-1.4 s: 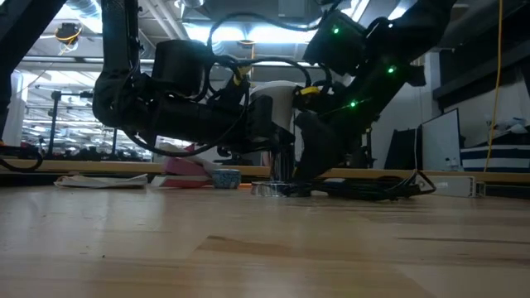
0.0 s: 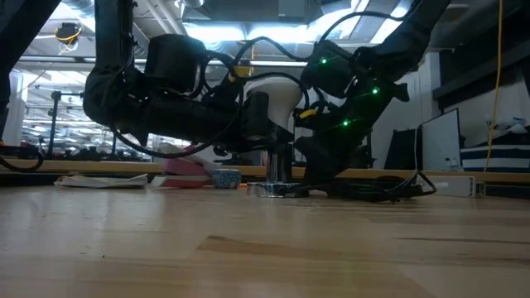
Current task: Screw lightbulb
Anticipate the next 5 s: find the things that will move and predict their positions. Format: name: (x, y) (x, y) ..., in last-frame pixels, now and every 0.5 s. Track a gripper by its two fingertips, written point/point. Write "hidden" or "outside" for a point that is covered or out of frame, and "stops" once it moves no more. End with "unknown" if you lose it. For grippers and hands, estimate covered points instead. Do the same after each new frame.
black bundled power cord: (370, 188) (377, 188) (383, 189) (389, 190) (388, 189) (381, 188) stops
robot's left gripper: (283, 148)/(292, 144) (284, 146)/(293, 142) (286, 142)/(295, 136) (286, 140)/(295, 134) (277, 136)/(291, 130) (279, 134)/(293, 131) (278, 137)/(292, 135) (279, 126)/(293, 120) (282, 125)/(293, 122) stops
robot's right gripper: (302, 191)/(308, 189) (307, 182)/(312, 180) (305, 147)/(308, 146) (308, 149)/(311, 148) (308, 149)/(310, 148) (308, 149)/(311, 148) (308, 149)/(311, 148) (311, 149)/(313, 148) (314, 152)/(317, 150) (323, 171)/(326, 170) (330, 148)/(332, 146)

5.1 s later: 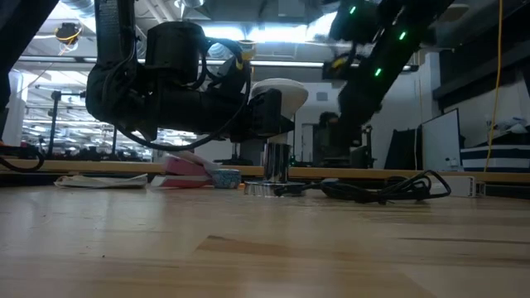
white lightbulb: (279, 108) (279, 108) (279, 108) (279, 108) (279, 108) (279, 108) (280, 105) (280, 101) (279, 101) (282, 101) (297, 106)
chrome lamp socket base: (276, 173) (276, 173) (276, 173) (276, 173) (276, 173) (276, 173) (268, 169) (258, 165) (260, 165) (269, 167) (294, 170)
black bundled power cord: (378, 188) (378, 188) (378, 188) (378, 188) (378, 188) (378, 188) (371, 189) (360, 190) (359, 192) (372, 193) (392, 192)
robot's left gripper: (282, 127)/(294, 125) (282, 128)/(293, 125) (282, 128)/(293, 125) (282, 128)/(293, 126) (282, 128)/(293, 126) (282, 128)/(293, 125) (282, 127)/(293, 125) (278, 128)/(290, 126) (279, 124)/(290, 122) (281, 122)/(293, 118) (303, 116)/(315, 109)
robot's right gripper: (335, 133)/(336, 132) (381, 38)/(381, 38) (376, 63)/(376, 65) (377, 128)/(380, 130) (344, 119)/(346, 122) (309, 169)/(312, 170) (293, 183)/(296, 185) (289, 183)/(292, 185) (293, 166)/(295, 167) (314, 158)/(317, 159) (328, 170)/(331, 170)

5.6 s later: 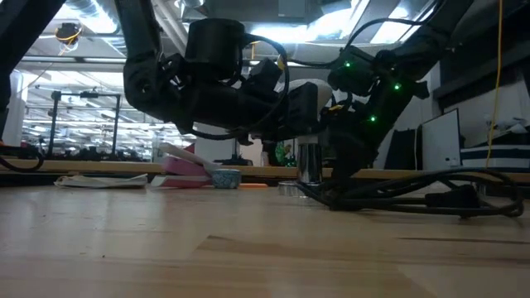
white lightbulb: (308, 108) (308, 106) (305, 104) (302, 103) (299, 102) (298, 101) (297, 99) (298, 98) (297, 97) (296, 93) (296, 84)
chrome lamp socket base: (309, 172) (308, 172) (301, 172) (296, 172) (292, 171) (291, 171) (292, 170) (291, 168) (288, 167) (289, 163) (294, 153)
robot's left gripper: (309, 131)/(322, 127) (308, 132)/(321, 129) (305, 127)/(318, 126) (308, 126)/(322, 124) (302, 125)/(316, 123) (296, 124)/(311, 123) (297, 121)/(312, 120) (297, 119)/(312, 117) (297, 118)/(312, 116) (294, 118)/(309, 116) (298, 112)/(313, 109)
robot's right gripper: (331, 177)/(333, 176) (332, 185)/(334, 185) (332, 185)/(334, 185) (324, 170)/(326, 171) (330, 182)/(332, 182) (322, 175)/(325, 176) (315, 169)/(317, 170) stops

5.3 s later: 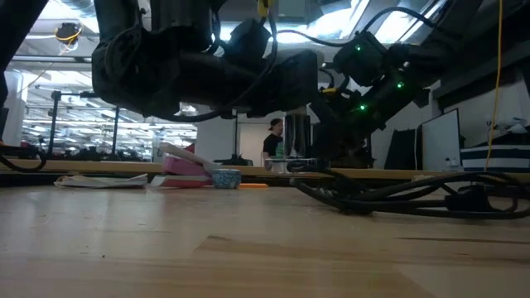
white lightbulb: (296, 79) (291, 77) (291, 76) (290, 79) (302, 90) (310, 99) (306, 100) (301, 101) stops
chrome lamp socket base: (296, 147) (277, 145) (277, 145) (279, 148) (290, 159) (297, 167) (294, 169) stops
black bundled power cord: (412, 195) (388, 194) (385, 193) (385, 193) (389, 194) (388, 194) (363, 194) (339, 193) (318, 192) stops
robot's left gripper: (297, 96)/(312, 91) (289, 98)/(305, 94) (290, 96)/(306, 93) (286, 96)/(301, 92) (297, 115)/(312, 108) (312, 135)/(325, 129) (310, 143)/(324, 139) (302, 140)/(316, 137) (300, 139)/(314, 136) (304, 136)/(318, 133) (303, 135)/(318, 131)
robot's right gripper: (303, 156)/(306, 158) (301, 153)/(304, 155) (310, 159)/(313, 160) (338, 126)/(340, 126) (340, 144)/(341, 143) (331, 175)/(333, 174) (324, 182)/(326, 182) (325, 183)/(327, 184) (323, 180)/(326, 181) (317, 166)/(320, 166) (314, 182)/(316, 183)

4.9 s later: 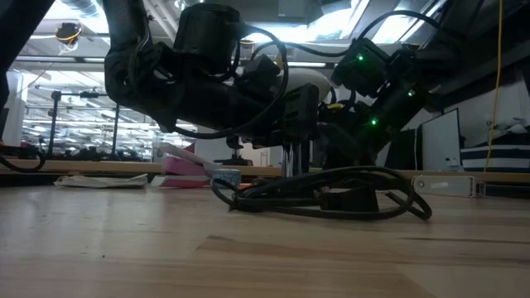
white lightbulb: (300, 100) (301, 99) (301, 99) (297, 97) (288, 96) (288, 97) (291, 96) (296, 97) (297, 103) (295, 103) (297, 110)
chrome lamp socket base: (295, 171) (285, 167) (283, 166) (291, 168) (283, 168) (284, 167) (303, 155) (308, 153) (302, 162) (304, 165) (295, 173)
black bundled power cord: (320, 194) (304, 198) (299, 196) (300, 194) (297, 195) (297, 195) (303, 195) (304, 194) (285, 191) (278, 189) (276, 189)
robot's left gripper: (304, 135)/(318, 132) (300, 133)/(315, 130) (299, 133)/(313, 131) (302, 131)/(317, 129) (290, 128)/(306, 125) (289, 129)/(305, 124) (306, 130)/(319, 120) (311, 126)/(323, 116) (307, 133)/(319, 127) (305, 135)/(318, 132) (302, 143)/(315, 141)
robot's right gripper: (315, 181)/(317, 181) (315, 180)/(318, 181) (315, 179)/(318, 180) (314, 178)/(317, 179) (333, 149)/(336, 149) (362, 106)/(363, 108) (345, 135)/(347, 136) (323, 157)/(325, 158) (331, 175)/(334, 176) (331, 175)/(334, 176) (336, 140)/(339, 141)

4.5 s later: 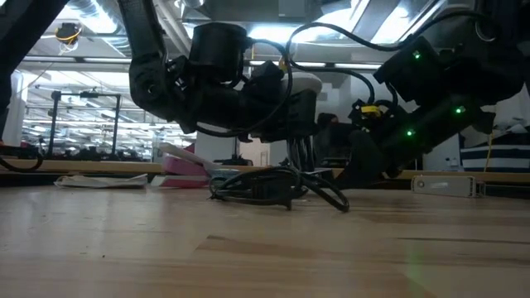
white lightbulb: (295, 103) (297, 110) (287, 108) (297, 111) (296, 111) (296, 112) (298, 112) (308, 110) (312, 108) stops
chrome lamp socket base: (305, 164) (296, 173) (293, 171) (296, 173) (296, 173) (296, 173) (297, 173) (303, 172) (298, 169) (287, 165) (289, 165)
black bundled power cord: (278, 189) (276, 189) (276, 189) (276, 189) (276, 189) (276, 189) (276, 189) (275, 189) (255, 190) (188, 184) (182, 184)
robot's left gripper: (306, 134)/(318, 132) (303, 142)/(315, 141) (293, 138)/(313, 133) (291, 130)/(312, 130) (289, 132)/(311, 126) (293, 133)/(308, 128) (297, 133)/(310, 129) (306, 133)/(318, 128) stops
robot's right gripper: (331, 174)/(333, 175) (336, 140)/(338, 140) (340, 147)/(342, 147) (343, 151)/(344, 150) (342, 150)/(344, 150) (338, 155)/(340, 155) (334, 155)/(337, 155) (322, 176)/(325, 176) (313, 183)/(315, 183) (311, 182)/(314, 183) (315, 176)/(318, 177)

